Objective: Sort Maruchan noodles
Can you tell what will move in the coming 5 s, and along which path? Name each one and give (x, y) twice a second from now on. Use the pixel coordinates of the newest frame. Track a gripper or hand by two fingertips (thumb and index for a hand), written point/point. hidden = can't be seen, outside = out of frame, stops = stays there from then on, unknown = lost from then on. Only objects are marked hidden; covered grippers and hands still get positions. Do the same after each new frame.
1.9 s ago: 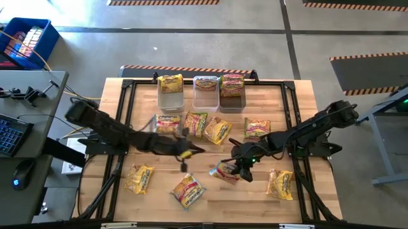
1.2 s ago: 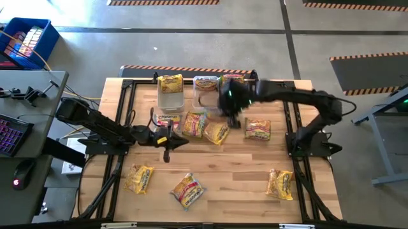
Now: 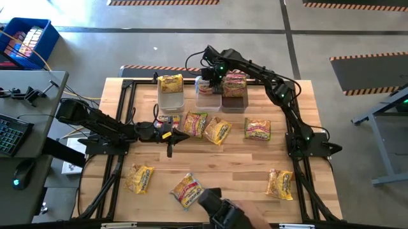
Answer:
yellow Maruchan noodle packet: (217, 130) (217, 130) (217, 130) (217, 130) (217, 130) (217, 130) (219, 141) (220, 151) (221, 153) (218, 158) (215, 162)
hand on the right: (233, 216)/(228, 201) (226, 209)/(224, 197) (229, 211)/(229, 203) (225, 226)/(224, 219) outside outside outside outside outside outside outside
robot's left gripper: (190, 137)/(190, 137) (190, 137)/(190, 137) (190, 138)/(190, 138) (190, 132)/(190, 132) (189, 132)/(189, 132) (197, 135)/(197, 135) (202, 135)/(202, 137) (204, 134)/(204, 135) (204, 134)/(205, 136) (204, 135)/(205, 138) (204, 137)/(204, 140)
robot's right gripper: (210, 87)/(210, 86) (208, 86)/(208, 80) (213, 83)/(213, 78) (205, 81)/(205, 81) (199, 96)/(199, 96) (219, 126)/(219, 126) (215, 129)/(215, 129) (216, 148)/(216, 148) (231, 137)/(231, 137) (219, 141)/(219, 141) (225, 155)/(225, 155)

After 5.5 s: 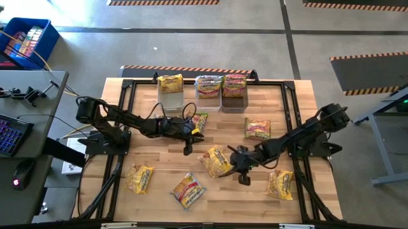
robot's left gripper: (204, 137)/(204, 140) (205, 137)/(205, 140) (205, 139)/(205, 142) (205, 139)/(205, 142) (205, 139)/(205, 143) (215, 143)/(215, 147) (217, 151)/(217, 154) (215, 157)/(215, 157) (216, 159)/(216, 159) (218, 155)/(218, 155) (217, 154)/(217, 154)
robot's right gripper: (232, 170)/(232, 170) (230, 156)/(230, 156) (229, 160)/(229, 160) (230, 166)/(230, 166) (229, 168)/(229, 168) (228, 171)/(228, 171) (228, 171)/(228, 171) (228, 172)/(228, 172) (228, 165)/(228, 165) (226, 166)/(228, 160) (227, 172)/(229, 165)

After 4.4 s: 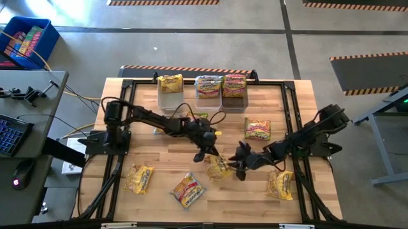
yellow Maruchan noodle packet: (218, 168) (215, 167) (215, 166) (214, 165) (212, 163) (212, 161) (213, 160) (215, 156) (208, 159) stops
robot's left gripper: (218, 156)/(218, 156) (217, 154)/(217, 154) (217, 153)/(217, 153) (218, 153)/(218, 153) (219, 151)/(219, 151) (218, 149)/(218, 149) (209, 150)/(209, 150) (198, 156)/(197, 159) (198, 153)/(196, 160) (202, 153)/(200, 161) (207, 156)/(204, 164)
robot's right gripper: (227, 164)/(228, 161) (226, 171)/(228, 163) (229, 170)/(230, 163) (224, 172)/(225, 166) (212, 174)/(214, 167) (213, 169)/(214, 167) (215, 170)/(215, 168) (222, 163)/(223, 161) (220, 165)/(220, 162) (218, 163)/(218, 160) (216, 162)/(216, 160)

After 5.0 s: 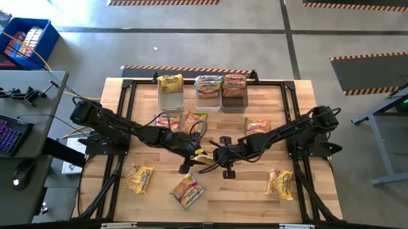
yellow Maruchan noodle packet: (205, 160) (203, 159) (202, 158) (198, 153) (188, 133) (167, 93) (169, 83) (171, 82) (171, 83) stops
hand on the left: outside outside outside outside outside outside (116, 225)/(126, 218) (124, 218)/(135, 209) (124, 215)/(133, 207) stops
robot's left gripper: (207, 156)/(204, 164) (205, 156)/(202, 165) (205, 158)/(203, 166) (202, 157)/(201, 159) (184, 131)/(183, 134) (172, 92)/(172, 95) (167, 81)/(168, 83) (173, 79)/(173, 81) (170, 81)/(171, 83) (169, 78)/(170, 83) (168, 73)/(170, 79)
robot's right gripper: (216, 162)/(216, 160) (211, 161)/(211, 159) (209, 160)/(209, 159) (210, 160)/(210, 155) (223, 150)/(223, 147) (219, 151)/(219, 151) (217, 142)/(217, 142) (217, 138)/(217, 138) (217, 139)/(217, 139) stops

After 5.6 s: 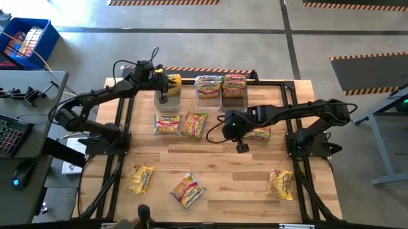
robot's left gripper: (177, 83)/(177, 86) (183, 107)/(183, 107) (191, 122)/(191, 122) (190, 132)/(190, 134) (186, 141)/(186, 143) (184, 147)/(184, 149) (182, 140)/(182, 141) (171, 135)/(171, 137) (164, 124)/(166, 131) (168, 127)/(169, 134) (170, 130)/(170, 132)
robot's right gripper: (227, 139)/(227, 139) (224, 143)/(224, 143) (225, 134)/(225, 134) (226, 138)/(226, 138) (225, 142)/(225, 142) (223, 145)/(223, 145) (219, 144)/(219, 144) stops

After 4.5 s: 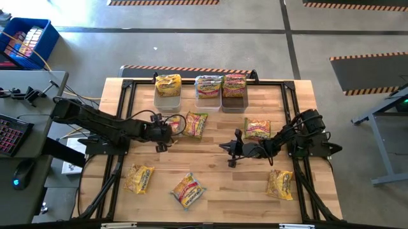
blue-edged Maruchan noodle packet: (168, 124) (170, 125) (172, 134) (175, 138) (177, 141) (177, 142) (177, 143) stops
robot's left gripper: (168, 127)/(169, 134) (170, 130)/(170, 132) (173, 145)/(173, 145) (176, 151)/(176, 151) (177, 153)/(177, 153) (177, 153)/(177, 153) (177, 154)/(177, 154) (177, 154)/(177, 154) (178, 154)/(178, 154) (179, 155)/(179, 155) (176, 157)/(176, 157)
robot's right gripper: (219, 146)/(219, 146) (219, 146)/(219, 146) (218, 151)/(218, 151) (201, 146)/(203, 140) (188, 138)/(189, 127) (177, 143)/(177, 133) (178, 145)/(178, 136) (181, 149)/(180, 138) (180, 150)/(181, 140) (179, 149)/(180, 143) (180, 148)/(180, 145)

